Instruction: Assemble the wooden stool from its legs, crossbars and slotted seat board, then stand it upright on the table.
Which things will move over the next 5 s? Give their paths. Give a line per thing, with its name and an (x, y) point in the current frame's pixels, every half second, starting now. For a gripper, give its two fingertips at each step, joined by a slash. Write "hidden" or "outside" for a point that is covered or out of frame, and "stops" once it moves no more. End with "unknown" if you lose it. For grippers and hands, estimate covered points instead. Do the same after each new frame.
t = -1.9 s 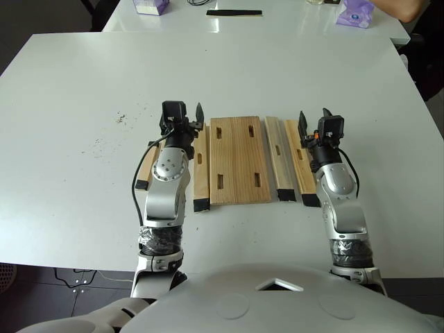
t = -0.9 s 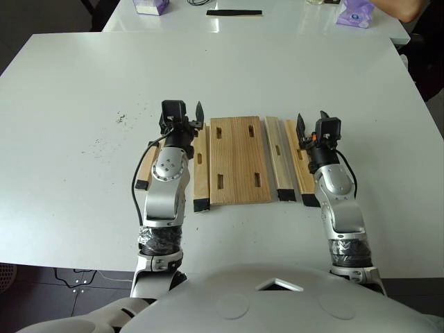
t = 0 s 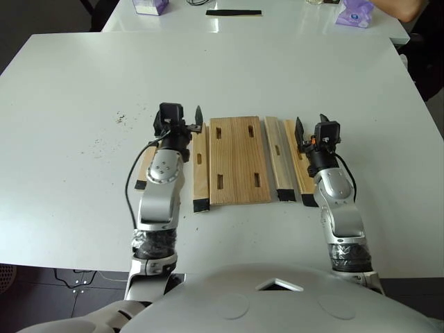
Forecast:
short crossbar with two black ends: (148, 165) (148, 165) (148, 165) (143, 164) (161, 128) (209, 64) (226, 98) (242, 131) (251, 145) (256, 146) (304, 101)
left gripper: (162, 108)/(198, 105) (150, 131)/(180, 129) (139, 154)/(163, 154) (134, 162)/(151, 162) (154, 126)/(168, 129) (200, 64)/(216, 73) (219, 95)/(231, 107) (238, 126)/(245, 141) (248, 138)/(253, 155) (251, 139)/(257, 157) (235, 125)/(246, 140)
right gripper: (298, 116)/(320, 114) (306, 123)/(329, 122) (314, 131)/(338, 131) (316, 131)/(340, 131) (313, 109)/(339, 106) (308, 77)/(332, 64) (288, 102)/(302, 81) (269, 127)/(272, 98) (256, 141)/(255, 114) (248, 148)/(248, 129) (291, 104)/(298, 89)

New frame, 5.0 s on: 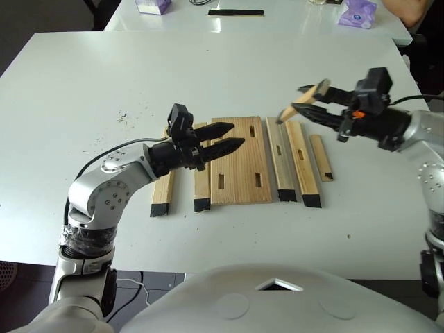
wooden leg with black tip: (301, 162) (301, 168) (301, 175) (300, 176) (298, 170) (296, 165) (297, 162) stops
short crossbar with two black ends: (304, 101) (308, 123) (312, 145) (313, 156) (310, 150) (308, 145) (306, 142) stops
left gripper: (235, 125)/(246, 140) (236, 128)/(248, 142) (237, 132)/(250, 144) (239, 134)/(253, 146) (241, 136)/(255, 147) (243, 137)/(257, 149) (244, 137)/(257, 149) (243, 137)/(256, 147) (243, 136)/(256, 147) (241, 139)/(254, 149) (236, 143)/(250, 152)
right gripper: (291, 104)/(298, 89) (296, 127)/(301, 113) (302, 151)/(304, 137) (304, 164)/(306, 151) (300, 161)/(306, 147) (296, 159)/(305, 144) (300, 135)/(311, 116) (302, 101)/(314, 80) (281, 97)/(292, 78) (275, 147)/(284, 131) (280, 195)/(286, 180)

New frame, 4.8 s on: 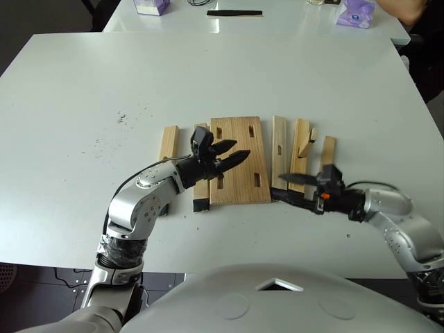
wooden leg with black tip: (299, 162) (293, 157) (294, 156) (294, 155) (294, 154) (295, 154) (296, 151) (289, 138) (271, 113) (253, 88) (245, 105)
short crossbar with two black ends: (307, 142) (303, 139) (301, 138) (298, 138) (295, 137) (302, 135) (307, 133) (318, 118) (339, 86) (361, 53) (344, 72)
left gripper: (237, 142)/(250, 151) (235, 144)/(248, 153) (233, 145)/(247, 154) (233, 146)/(247, 154) (234, 145)/(248, 153) (234, 144)/(248, 153) (235, 145)/(249, 153) (240, 136)/(254, 147) (250, 117)/(266, 136) (259, 97)/(277, 124) (273, 96)/(276, 121)
right gripper: (271, 191)/(277, 176) (294, 201)/(298, 186) (302, 181)/(315, 167) (292, 175)/(310, 165) (292, 174)/(310, 164) (293, 172)/(311, 163) (294, 168)/(312, 163) (296, 164)/(313, 157) (300, 160)/(312, 143) (305, 157)/(312, 129) (298, 165)/(305, 137)

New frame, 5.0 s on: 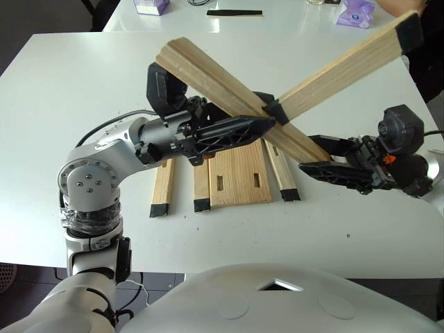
wooden leg with black tip: (201, 167) (201, 167) (201, 167) (201, 167) (198, 167) (197, 167) (197, 167) (196, 167) (193, 167) stops
wooden leg with black tip: (245, 105) (246, 116) (222, 130) (198, 145) (185, 150) (180, 154) (178, 155) (178, 159) (185, 161) (195, 155) (196, 154)
short crossbar with two black ends: (344, 72) (330, 95) (291, 119) (251, 142) (235, 152) (232, 158) (231, 159) (230, 165) (234, 167) (241, 161) (242, 161)
left gripper: (273, 96)/(276, 121) (269, 108)/(273, 126) (242, 122)/(246, 142) (216, 137)/(219, 158) (204, 143)/(205, 165) (201, 148)/(202, 170) (200, 149)/(201, 171) (199, 153)/(200, 176) (204, 155)/(204, 177) (204, 152)/(207, 172) (184, 159)/(193, 174)
right gripper: (298, 165)/(305, 137) (289, 173)/(294, 144) (298, 168)/(306, 145) (307, 163)/(317, 146) (309, 165)/(320, 149) (308, 166)/(320, 150) (308, 165)/(320, 150) (308, 164)/(320, 149) (306, 164)/(317, 149) (304, 166)/(316, 152) (307, 171)/(320, 157)

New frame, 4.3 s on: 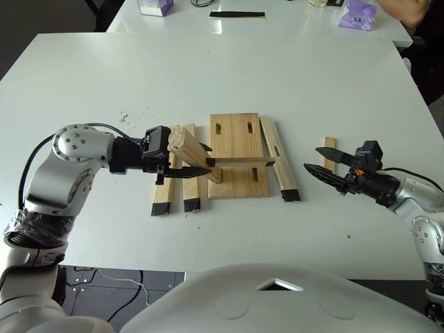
wooden leg with black tip: (165, 170) (165, 170) (165, 170) (163, 170) (154, 168) (153, 167) (154, 167) (156, 160) (212, 79) (286, 24) (334, 71)
left gripper: (212, 150)/(212, 171) (192, 156)/(198, 173) (172, 162)/(184, 176) (153, 167)/(170, 177) (142, 169)/(161, 177) (142, 169)/(165, 179) (143, 170)/(167, 179) (144, 166)/(163, 171) (202, 80)/(224, 91) (264, 22)/(288, 47) (275, 78)/(291, 117)
right gripper: (303, 164)/(315, 149) (306, 169)/(319, 155) (308, 174)/(322, 161) (310, 179)/(325, 166) (308, 180)/(323, 169) (305, 180)/(321, 169) (305, 179)/(321, 168) (311, 172)/(326, 161) (335, 116)/(347, 97) (349, 77)/(352, 41) (335, 109)/(326, 50)

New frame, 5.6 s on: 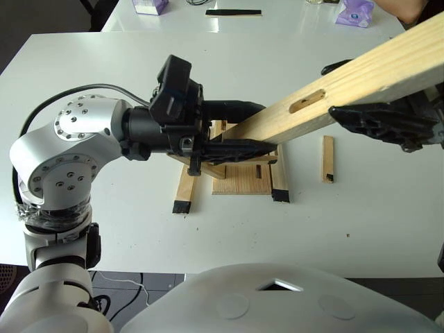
wooden leg with black tip: (334, 96) (334, 83) (335, 108) (321, 134) (306, 149) (308, 146) (305, 146) (301, 145) (297, 145) stops
left gripper: (267, 108)/(277, 147) (271, 82)/(280, 119) (200, 67)/(217, 95) (180, 90)/(194, 113) (190, 126)/(197, 147) (192, 144)/(202, 164) (196, 150)/(208, 171) (202, 155)/(215, 175) (207, 159)/(222, 180) stops
right gripper: (329, 110)/(321, 71) (323, 92)/(323, 58) (320, 119)/(325, 94) (304, 147)/(309, 125) (290, 164)/(292, 141) (292, 161)/(293, 138) (290, 160)/(291, 138) (287, 160)/(287, 137) (284, 159)/(284, 137) stops

